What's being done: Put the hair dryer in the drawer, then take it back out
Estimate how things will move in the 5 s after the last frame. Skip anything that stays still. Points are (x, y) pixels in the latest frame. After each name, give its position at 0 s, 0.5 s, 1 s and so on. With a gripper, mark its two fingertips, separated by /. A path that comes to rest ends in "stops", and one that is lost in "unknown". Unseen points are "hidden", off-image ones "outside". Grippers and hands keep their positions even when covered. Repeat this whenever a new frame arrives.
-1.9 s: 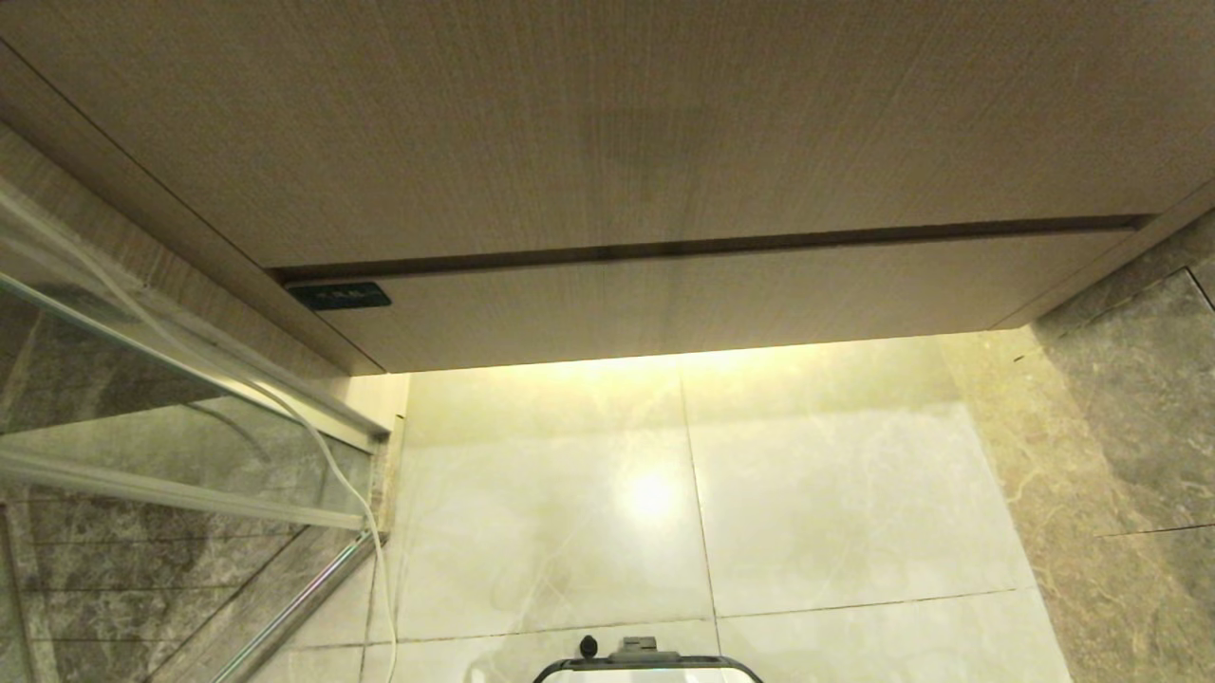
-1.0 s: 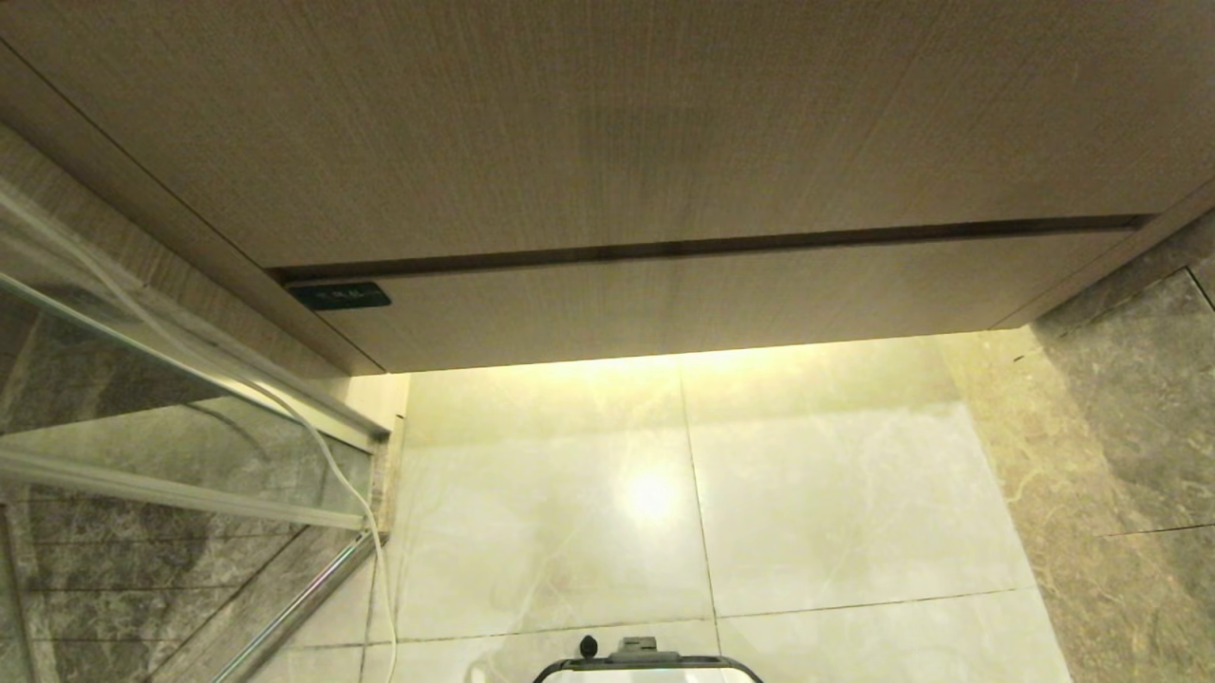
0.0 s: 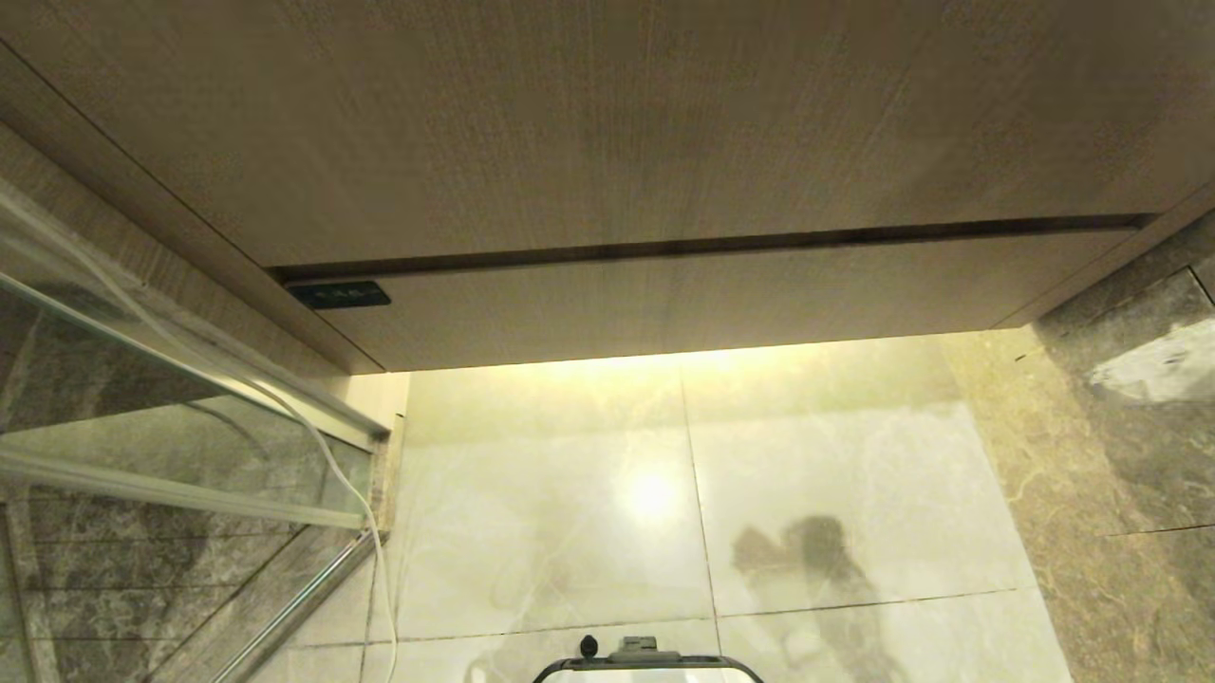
robot's right gripper: (1081, 357)/(1081, 355) (892, 396)/(891, 393) (830, 348)/(830, 346) (775, 337)/(775, 334) (767, 334)/(768, 332) (751, 337)/(752, 330) (749, 355)/(755, 297) (755, 347)/(769, 270) (757, 321)/(779, 234) (753, 328)/(774, 241) (758, 321)/(779, 232)

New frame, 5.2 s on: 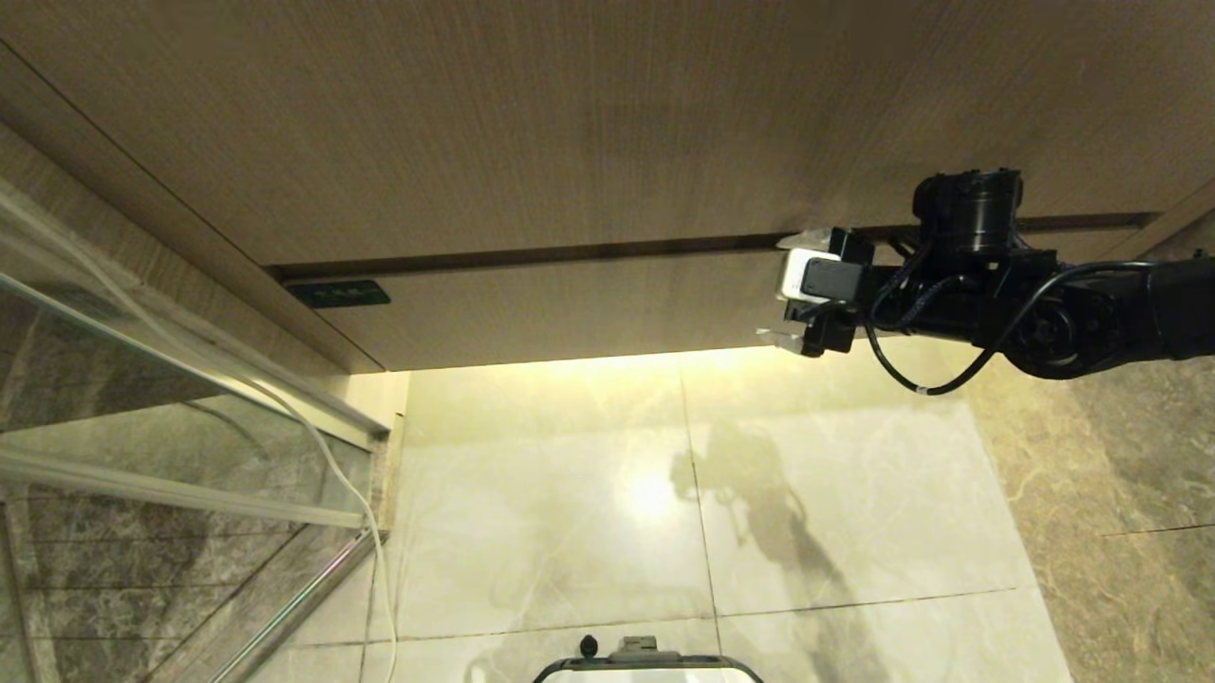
wooden drawer: (699, 288) (699, 288) (699, 288) (699, 291) (700, 312) (703, 344) (706, 362) (711, 400) (717, 441) (720, 461) (720, 461)
robot's right gripper: (757, 326)/(777, 237) (750, 319)/(771, 232) (743, 316)/(766, 232) (738, 330)/(759, 250) (751, 384)/(763, 305) (775, 417)/(782, 336) (870, 482)/(861, 387) (997, 489)/(1004, 390) (1119, 500)/(1115, 446) (1198, 464)/(1199, 462) outside

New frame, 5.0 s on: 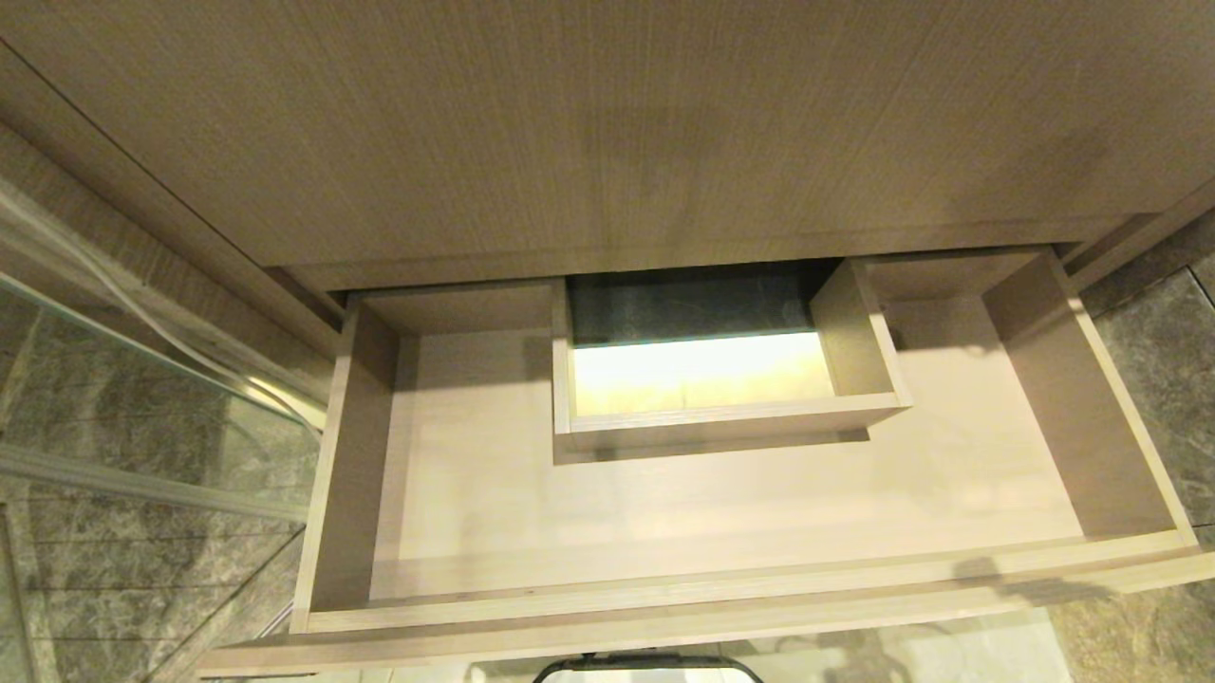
wooden drawer: (720, 461) (720, 461) (720, 461) (720, 461) (720, 461) (720, 461) (740, 469) (838, 507) (849, 510) (760, 489) (698, 478)

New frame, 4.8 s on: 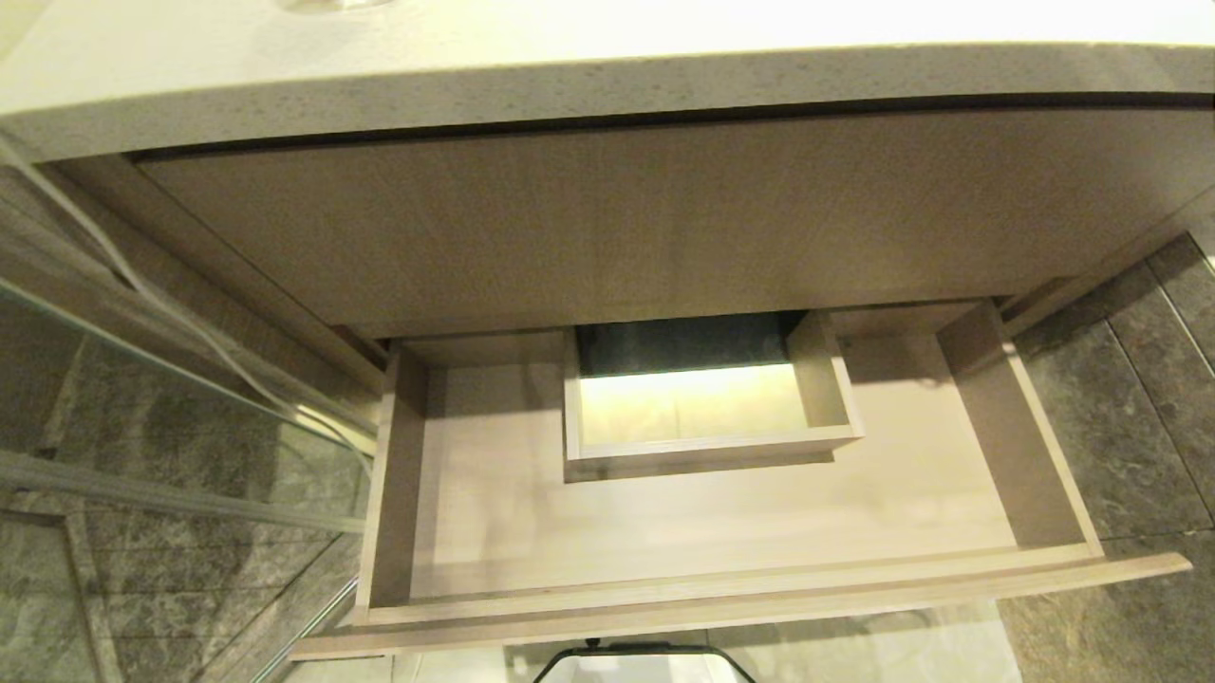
wooden drawer: (706, 476) (685, 482) (683, 484) (681, 489) (678, 494) (676, 503) (679, 521) (682, 539) (685, 564) (689, 598) (691, 619)
white hair dryer: hidden hidden (1128, 9) (1084, 38) (1035, 72) (998, 104) (1013, 129) (1028, 154) (1050, 189) (1084, 241) (1105, 271)

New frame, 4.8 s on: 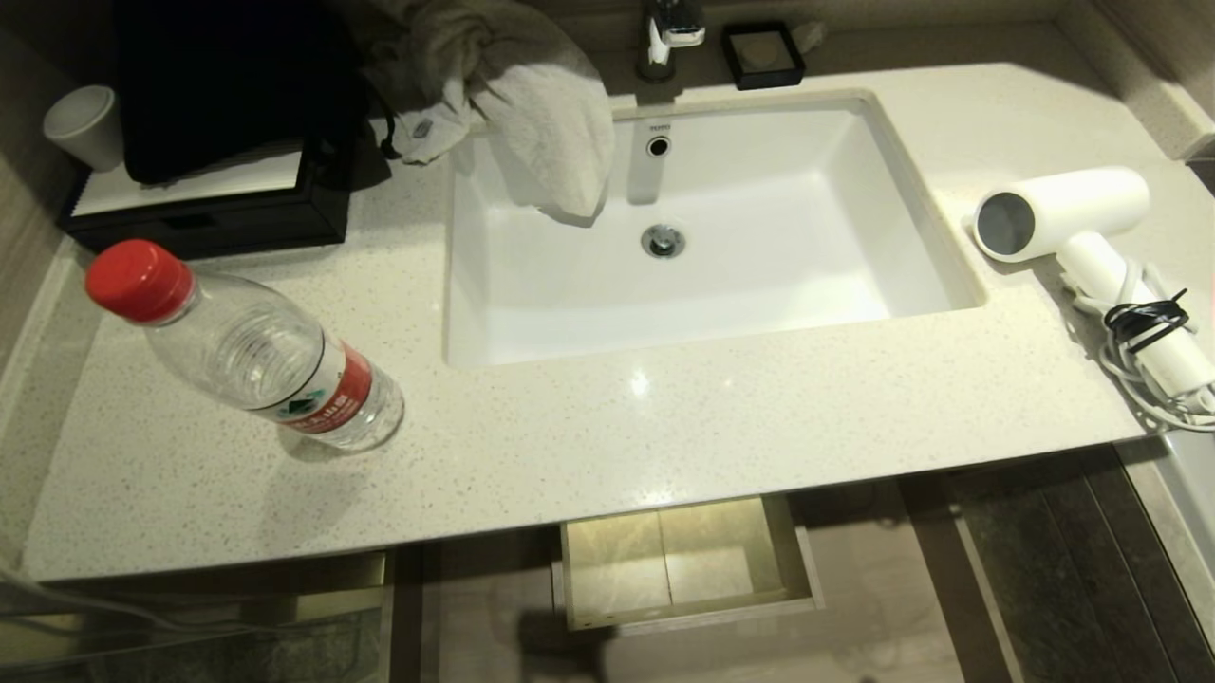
robot's right gripper: outside outside outside outside (1199, 268)/(1203, 268) (1121, 241)/(1170, 238) (1109, 241)/(1192, 238) (1078, 256)/(1164, 254) (1049, 264)/(1133, 256) (1031, 272)/(1112, 256) (1022, 279)/(1100, 260)

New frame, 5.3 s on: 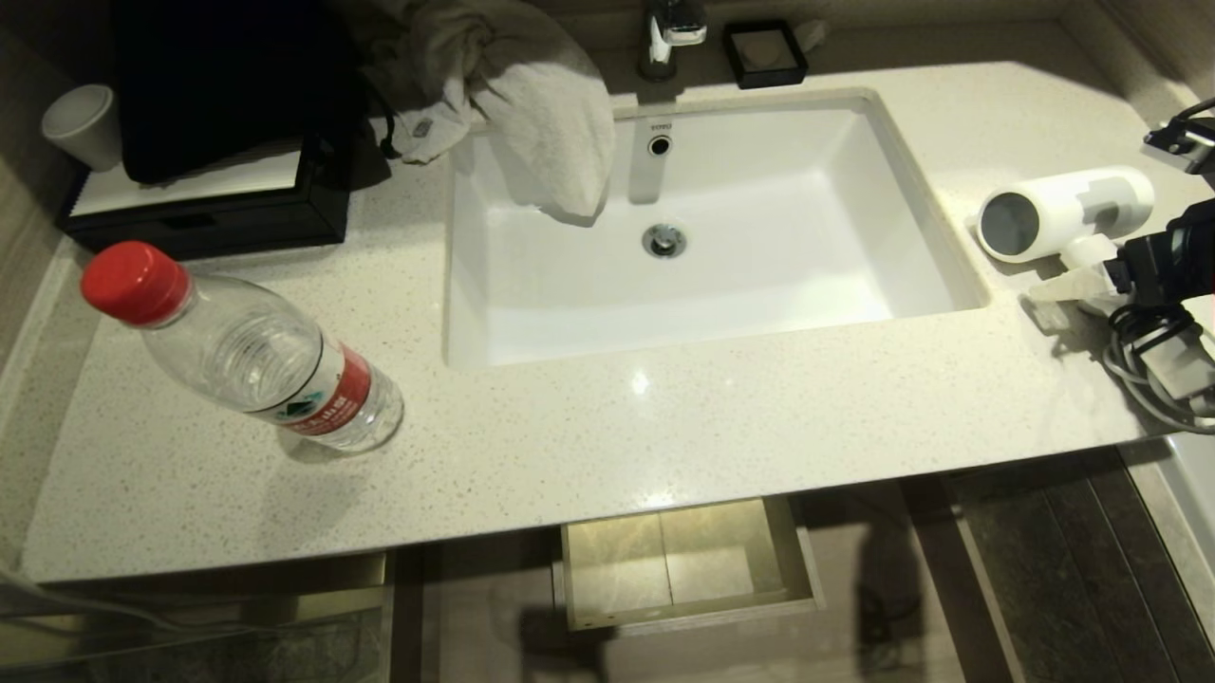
wooden drawer: (691, 619) (691, 619) (691, 619) (691, 619) (691, 619) (691, 619) (690, 615) (687, 589) (684, 551) (679, 514) (672, 478)
white hair dryer: (1105, 271) (1105, 271) (1109, 273) (1124, 267) (1139, 262) (1179, 251) (1206, 247) (1192, 195) (1189, 219) (1187, 222) (1189, 229)
robot's right gripper: (1019, 283)/(1097, 262) (1020, 286)/(1097, 267) (1042, 286)/(1084, 274) (1056, 279)/(1087, 270) (1091, 266)/(1124, 256) (1137, 255)/(1175, 243) (1185, 262)/outside outside outside outside outside

